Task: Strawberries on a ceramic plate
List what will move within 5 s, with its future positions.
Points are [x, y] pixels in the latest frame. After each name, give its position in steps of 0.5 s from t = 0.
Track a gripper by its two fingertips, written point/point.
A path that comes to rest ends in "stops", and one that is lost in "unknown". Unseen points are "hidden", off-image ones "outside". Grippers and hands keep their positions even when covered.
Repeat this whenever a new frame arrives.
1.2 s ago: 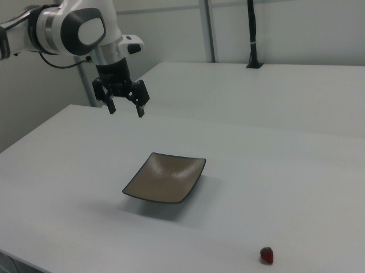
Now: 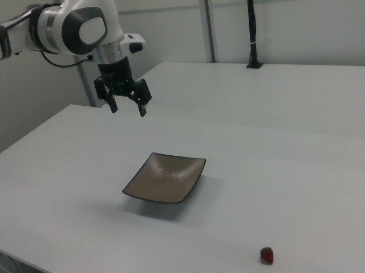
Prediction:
red strawberry: [267, 255] [267, 255] [267, 255] [267, 255] [267, 255] [267, 255] [267, 255] [267, 255] [265, 244] [263, 232] [261, 221]
gripper: [143, 115]/[117, 112] [145, 115]/[119, 112] [161, 120]/[132, 118] [196, 141]/[162, 143] [229, 171]/[193, 175] [253, 200]/[217, 208] [273, 221]/[238, 231] [282, 243]/[248, 254] [280, 253]/[256, 261] [275, 255]/[263, 259] [269, 225]/[258, 229]

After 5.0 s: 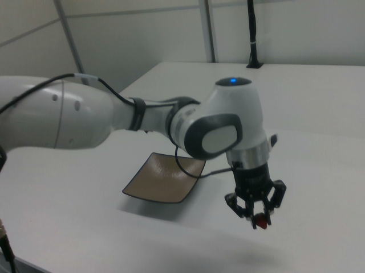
red strawberry: [261, 221] [229, 194] [198, 167] [167, 141] [166, 157] [165, 170] [163, 180] stops
gripper: [269, 225]/[257, 228] [238, 185]/[225, 187] [200, 146]/[189, 146] [172, 142]/[162, 141] [171, 161]/[163, 159] [172, 175]/[164, 174] [176, 177]/[157, 174] [177, 164]/[154, 159] [168, 131]/[143, 126] [152, 112]/[127, 107] [135, 105]/[112, 98]

